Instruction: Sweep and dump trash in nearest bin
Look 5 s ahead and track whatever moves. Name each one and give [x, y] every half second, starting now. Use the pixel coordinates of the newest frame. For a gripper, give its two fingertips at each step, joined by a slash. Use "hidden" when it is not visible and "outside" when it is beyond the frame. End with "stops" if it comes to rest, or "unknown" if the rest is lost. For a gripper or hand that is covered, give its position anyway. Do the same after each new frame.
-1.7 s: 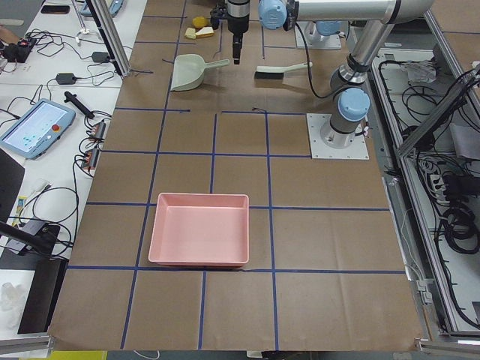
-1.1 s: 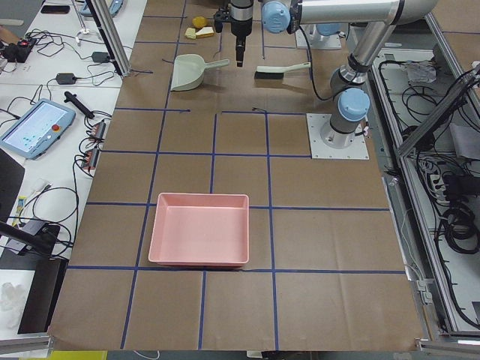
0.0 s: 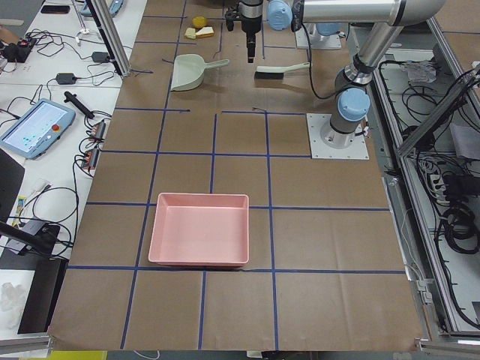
robot's left gripper: [250, 63]/[250, 50] [269, 58]/[269, 46] [283, 59]/[281, 48] [294, 65]/[291, 54] [296, 68]/[294, 57] [293, 67]/[292, 56] [294, 71]/[293, 59] [295, 73]/[294, 62] [297, 73]/[296, 65] stops

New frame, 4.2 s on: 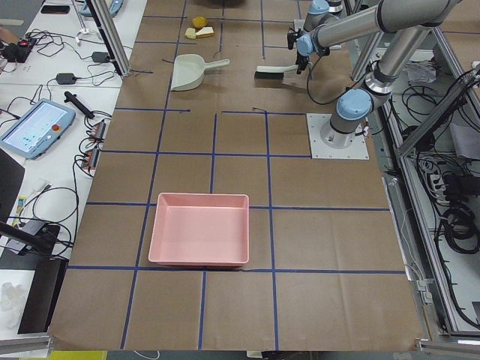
hand brush with black bristles: [277, 71] [277, 71] [277, 71] [270, 66] [262, 62] [253, 59] [236, 65] [226, 72] [219, 81] [216, 85] [216, 85]
robot's left gripper: [299, 75]/[297, 66] [299, 74]/[298, 67] [298, 72]/[297, 67] [297, 68]/[297, 64] [288, 58]/[288, 55] [275, 58]/[274, 55] [252, 68]/[252, 64] [243, 79]/[244, 75] [242, 82]/[242, 77] stops
robot's right gripper: outside outside outside outside outside outside outside [226, 4]/outside [223, 19]/[222, 8] [220, 37]/[219, 26] [217, 54]/[216, 43]

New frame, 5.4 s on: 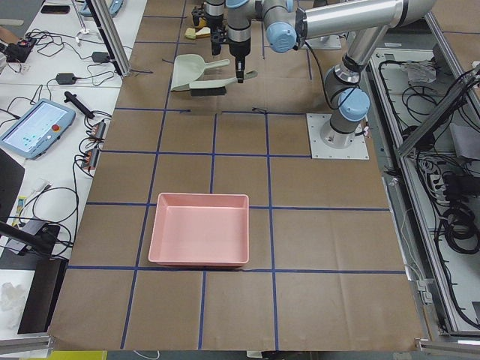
pale green dustpan: [192, 71] [192, 71] [192, 71] [192, 71] [192, 70] [191, 69] [191, 68] [188, 55] [189, 39] [196, 23] [204, 10]
robot's right gripper: [215, 62]/[215, 51] [217, 69]/[216, 57] [217, 73]/[216, 62] [215, 74]/[215, 62] [215, 72]/[215, 61] [215, 71]/[214, 65] [213, 66]/[213, 62] [211, 52]/[210, 47] [212, 32]/[211, 28] [218, 10]/[215, 7] outside

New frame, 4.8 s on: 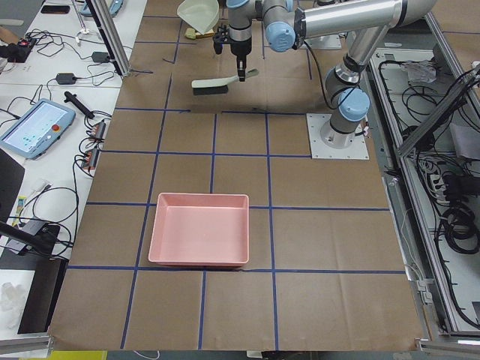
hand brush with black bristles: [218, 84] [217, 78] [213, 68] [206, 55] [200, 42] [202, 37] [204, 33] [206, 33] [209, 29] [213, 21] [217, 11]
pale green dustpan: [201, 13] [209, 4] [209, 1] [204, 2] [199, 3] [198, 6] [198, 8] stops
round yellow-orange food item: hidden [199, 22] [199, 22] [199, 22] [199, 22] [199, 22] [199, 22] [199, 22] [200, 20] [201, 15] [200, 9]
yellow sponge piece: [191, 33] [191, 33] [191, 33] [191, 33] [191, 33] [191, 33] [191, 33] [191, 32] [191, 29] [190, 26] [189, 24]
bread slice piece: [205, 32] [205, 32] [205, 32] [205, 32] [205, 32] [205, 32] [205, 31] [205, 31] hidden hidden [211, 17]
robot's left gripper: [243, 81]/[243, 77] [242, 78]/[242, 73] [235, 67]/[236, 63] [226, 58]/[227, 54] [218, 46]/[220, 43] [218, 35]/[219, 33] [223, 33]/[224, 31] [224, 33]/[225, 31] [229, 30]/[230, 27] [233, 22]/[233, 19] [237, 11]/[237, 7]

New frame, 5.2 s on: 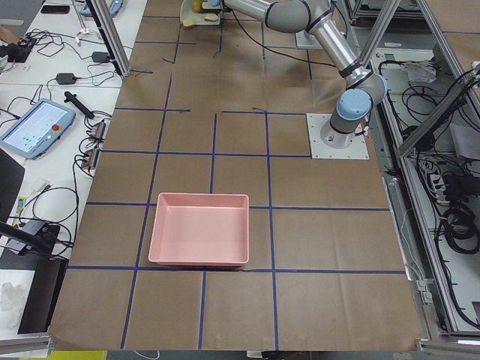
hand brush with black bristles: [219, 7] [210, 11] [202, 15] [197, 22] [198, 23] [203, 19] [205, 15] [203, 12] [206, 18] [213, 29] [222, 40]
yellow sponge piece: [188, 22] [188, 23] [187, 23] hidden hidden hidden hidden [190, 13] stops
robot's left gripper: [239, 7]/[239, 2] [233, 5]/[234, 1] [222, 15]/[222, 11] [216, 26]/[216, 23] [215, 29]/[215, 26] [218, 26]/[218, 22] [224, 12]/[225, 8] [220, 11]/[220, 7] [220, 16]/[220, 12] [227, 25]/[226, 22] [242, 37]/[241, 34]

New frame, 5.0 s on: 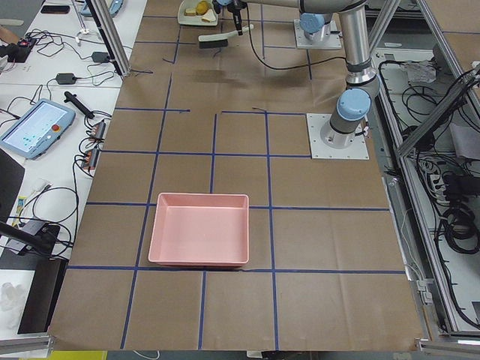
hand brush with black bristles: [220, 38] [241, 54] [256, 65] [258, 65] [260, 66] [263, 69] stops
pale green dustpan: [198, 11] [198, 8] [200, 4] [208, 2] [214, 0] hidden hidden hidden hidden hidden hidden
robot's left gripper: [240, 35]/[240, 32] [262, 52]/[261, 49] [280, 63]/[280, 60] [280, 64]/[280, 61] [282, 67]/[282, 64] [285, 70]/[285, 66] [287, 72]/[287, 69] [286, 72]/[286, 69] [285, 74]/[284, 67] [280, 69]/[280, 57] [261, 64]/[263, 51]

